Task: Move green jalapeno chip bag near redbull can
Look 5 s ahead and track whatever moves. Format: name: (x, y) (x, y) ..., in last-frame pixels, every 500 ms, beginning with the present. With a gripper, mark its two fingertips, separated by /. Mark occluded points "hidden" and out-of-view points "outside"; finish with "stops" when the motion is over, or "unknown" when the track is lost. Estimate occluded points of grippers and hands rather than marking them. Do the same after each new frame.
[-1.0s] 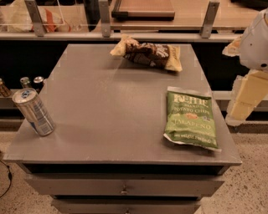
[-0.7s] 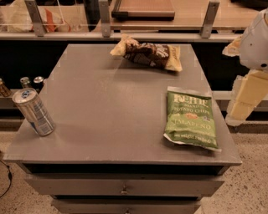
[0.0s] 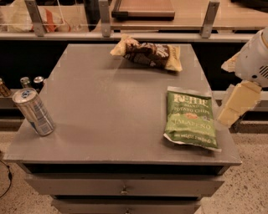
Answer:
green jalapeno chip bag: (191, 119) (191, 119) (191, 119) (191, 118) (192, 116) (192, 114) (192, 111) (195, 105) (201, 92) (204, 83) (201, 82)
white robot gripper with tan fingers: (220, 126)/(223, 67) (206, 130)/(220, 77) (191, 134)/(218, 87) (184, 139)/(206, 95) (180, 141)/(201, 101) (180, 137)/(198, 103) (183, 127)/(196, 104) (188, 116)/(196, 101) (198, 100)/(204, 85) (201, 92)/(207, 74) (198, 92)/(204, 73)

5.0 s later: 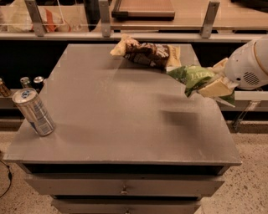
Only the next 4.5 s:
green jalapeno chip bag: (201, 82) (165, 88) (128, 94) (97, 97) (80, 96) (74, 96) (73, 101) (73, 107) (75, 114) (75, 114)
white robot gripper with tan fingers: (198, 92)/(204, 73) (163, 98)/(167, 79) (128, 104)/(129, 84) (99, 108)/(99, 88) (82, 106)/(82, 87) (76, 106)/(77, 86) (75, 110)/(76, 89) (77, 119)/(77, 89) (81, 133)/(79, 82) (84, 136)/(80, 77)

